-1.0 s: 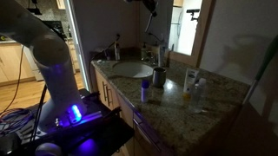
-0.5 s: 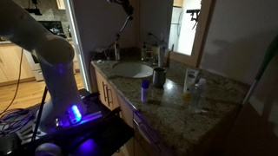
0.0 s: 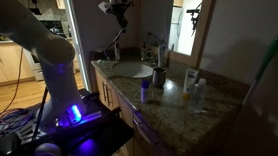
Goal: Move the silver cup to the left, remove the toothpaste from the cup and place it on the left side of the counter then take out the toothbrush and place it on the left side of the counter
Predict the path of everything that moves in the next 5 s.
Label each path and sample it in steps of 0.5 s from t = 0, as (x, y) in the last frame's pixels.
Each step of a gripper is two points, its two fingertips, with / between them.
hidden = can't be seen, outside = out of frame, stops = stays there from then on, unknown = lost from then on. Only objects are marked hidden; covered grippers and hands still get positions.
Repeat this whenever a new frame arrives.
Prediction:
gripper: (125, 31)/(125, 31) (113, 47)/(112, 46) (110, 55)/(110, 55) (110, 55)/(110, 55) (108, 60)/(108, 60) stops

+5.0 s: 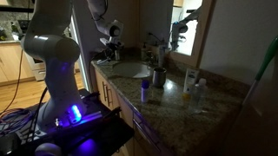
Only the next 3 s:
gripper: (109, 61)/(109, 61) (109, 61)/(109, 61) (109, 61)/(109, 61) (109, 61)/(109, 61) (109, 61)/(109, 61) (112, 61)/(111, 61) (126, 55)/(124, 53)

